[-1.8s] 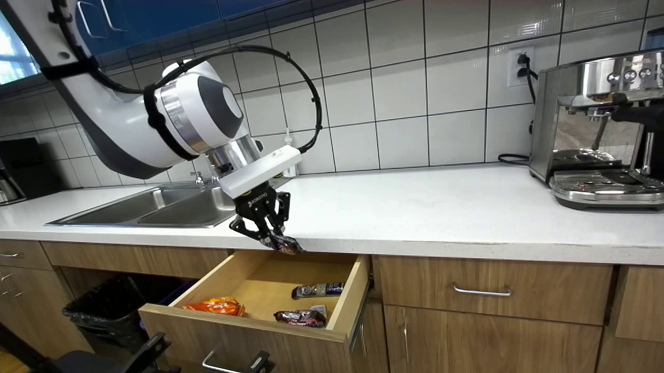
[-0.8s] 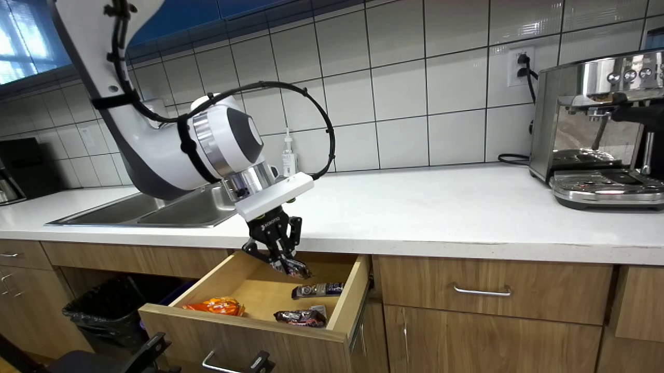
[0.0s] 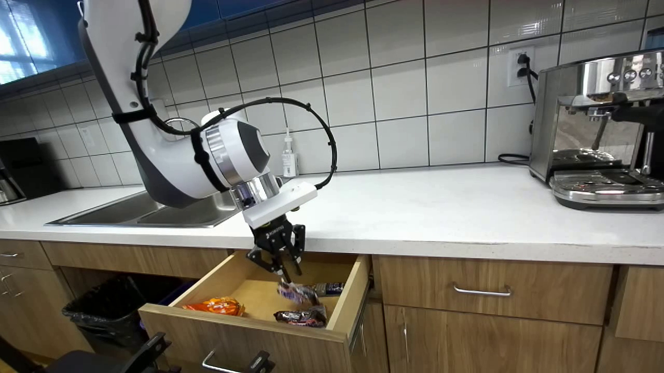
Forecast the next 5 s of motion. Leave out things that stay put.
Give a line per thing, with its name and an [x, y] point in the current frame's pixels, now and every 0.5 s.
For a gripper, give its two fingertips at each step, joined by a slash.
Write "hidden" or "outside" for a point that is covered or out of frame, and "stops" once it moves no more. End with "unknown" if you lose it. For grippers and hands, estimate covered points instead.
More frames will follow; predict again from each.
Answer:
dark wrapped snack bar: [298, 293] [305, 293] [311, 293] stops
gripper: [297, 275]/[289, 281] [304, 264]/[278, 284] [305, 259]/[272, 282] [308, 257]/[271, 279] [298, 267]/[257, 287] [287, 274]/[241, 291] [267, 286]/[219, 300] [244, 303]/[193, 313] [226, 321]/[175, 325] [221, 328]/[169, 332] [225, 337]/[173, 339]

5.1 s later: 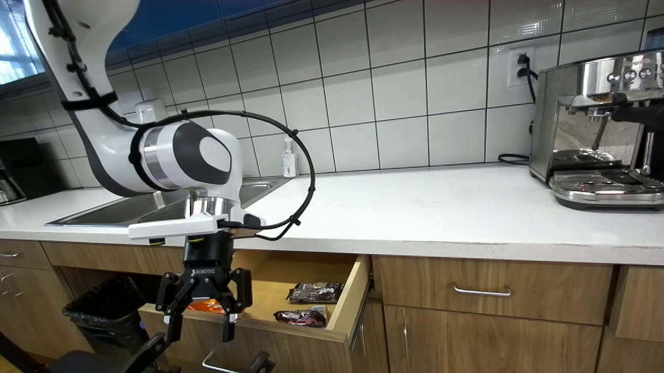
dark wrapped snack bar: [311, 293] [311, 293] [311, 293] [311, 293] [313, 292] [315, 289] [319, 285] [321, 281] [324, 276] [326, 271] [328, 268]
wooden drawer with metal handle: [261, 315] [261, 315] [261, 315] [261, 315] [262, 315] [264, 314] [268, 313] [271, 311] [275, 307] [278, 302] [282, 299]
gripper: [228, 339]/[176, 341] [243, 339]/[191, 341] [255, 336]/[204, 340] [263, 334]/[213, 339] [267, 333]/[217, 338] [273, 327]/[224, 333] [279, 320]/[232, 326] [286, 311]/[241, 318] [292, 303]/[249, 310] [298, 294]/[257, 301] [303, 287]/[263, 297]

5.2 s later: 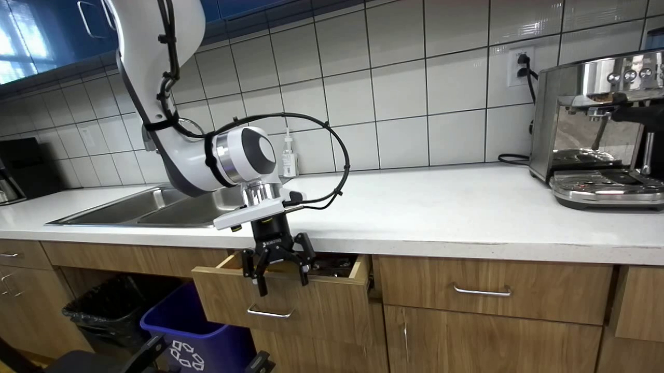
gripper: [305, 286]/[266, 295] [309, 286]/[270, 295] [312, 287]/[275, 296] [304, 289]/[264, 296] [292, 290]/[250, 295] [294, 293]/[251, 299] [306, 290]/[267, 299] [312, 293]/[275, 302] [313, 292]/[278, 300] [316, 287]/[282, 294] [320, 278]/[288, 287]

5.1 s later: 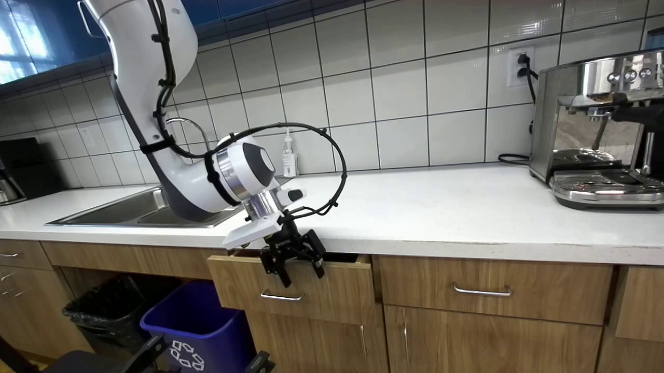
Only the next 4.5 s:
gripper: [321, 276]/[289, 286] [323, 271]/[292, 282] [324, 270]/[294, 280] [327, 266]/[299, 276] [329, 264]/[300, 274] [324, 263]/[292, 274] [322, 259]/[288, 270] [321, 245]/[287, 256] [317, 231]/[283, 242] [314, 224]/[281, 235]

